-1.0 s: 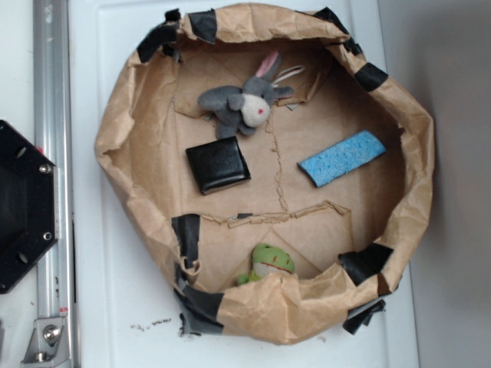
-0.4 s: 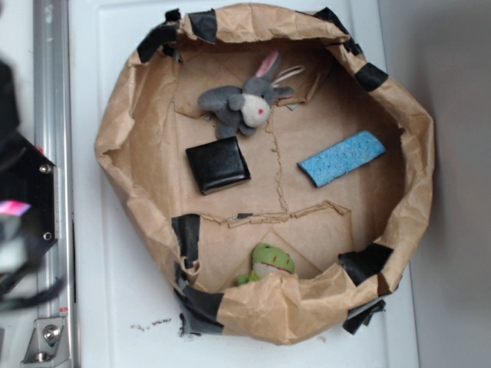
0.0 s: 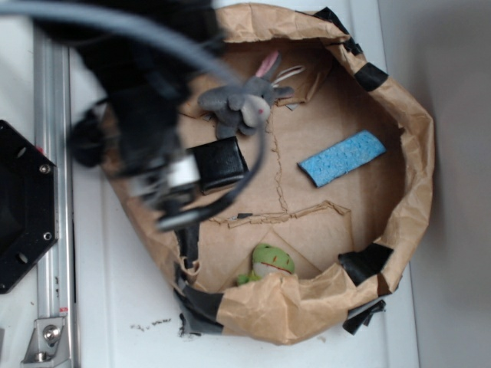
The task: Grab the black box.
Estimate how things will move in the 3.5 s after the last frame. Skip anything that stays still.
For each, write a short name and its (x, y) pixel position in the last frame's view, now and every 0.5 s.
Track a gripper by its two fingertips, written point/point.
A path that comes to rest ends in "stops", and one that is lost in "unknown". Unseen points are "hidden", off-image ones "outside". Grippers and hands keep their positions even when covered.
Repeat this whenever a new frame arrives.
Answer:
black box: (218, 165) (218, 165) (218, 165) hidden hidden (235, 156) (239, 143) (244, 129)
gray plush bunny: (245, 100) hidden hidden (247, 101) (250, 103) (252, 102) (249, 89) (245, 76)
green plush frog: (266, 271) (266, 271) (266, 271) (268, 268) (271, 263) stops
robot's right gripper: (149, 87)/(174, 183) (249, 94)/(282, 168) (228, 137)/(252, 204) (218, 141)/(241, 207) (203, 143)/(222, 203) (225, 145)/(242, 204) (232, 141)/(253, 196) (212, 114)/(239, 180)

